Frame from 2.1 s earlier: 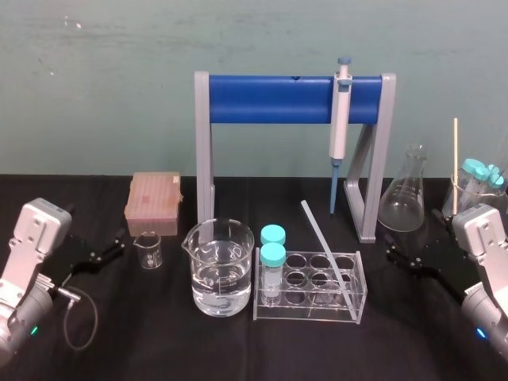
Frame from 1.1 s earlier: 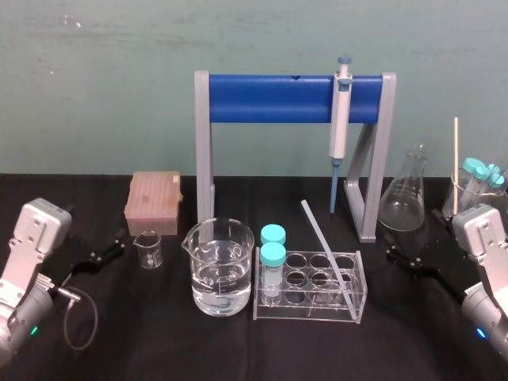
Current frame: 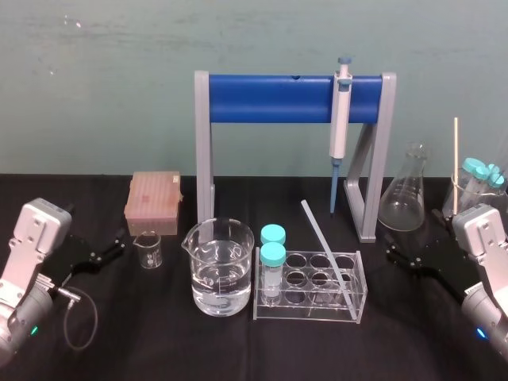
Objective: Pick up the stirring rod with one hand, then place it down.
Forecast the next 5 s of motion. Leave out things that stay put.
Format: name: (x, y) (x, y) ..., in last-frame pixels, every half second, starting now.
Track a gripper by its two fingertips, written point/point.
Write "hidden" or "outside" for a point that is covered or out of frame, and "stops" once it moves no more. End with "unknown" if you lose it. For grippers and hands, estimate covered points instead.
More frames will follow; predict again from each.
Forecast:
translucent white stirring rod: (329, 260) (329, 260) (329, 260) (329, 260) (329, 260) (329, 260) (329, 260) (329, 260) (329, 260) (330, 256) (328, 204)
robot's right gripper: (386, 238)/(429, 216) (393, 228)/(438, 207) (375, 193)/(421, 169) (309, 205)/(346, 174) (287, 230)/(320, 201) (287, 239)/(318, 210) (287, 239)/(318, 210) (293, 232)/(312, 215) (303, 227)/(307, 223) (305, 225)/(307, 222) (305, 167)/(308, 164)

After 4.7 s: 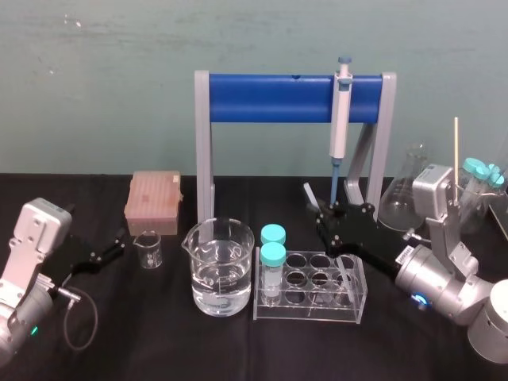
translucent white stirring rod: (329, 243) (328, 179) (346, 189) (360, 198) stops
robot's right gripper: (306, 209)/(309, 206) (313, 140)/(316, 137) (337, 153)/(341, 150) (347, 163)/(351, 160) stops

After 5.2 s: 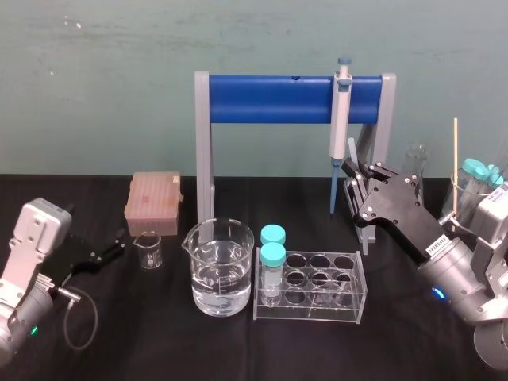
translucent white stirring rod: (358, 196) (353, 202) (342, 217) (339, 231) (337, 243) (336, 247) (333, 252) (329, 260) stops
robot's right gripper: (344, 162)/(348, 159) (339, 169)/(343, 167) (328, 182)/(332, 179) (324, 195)/(327, 193) (323, 209)/(326, 206) (322, 212)/(325, 209) (316, 213)/(327, 204) (307, 218)/(334, 197) (325, 199)/(363, 175) (383, 219)/(424, 213) (384, 223)/(425, 217)

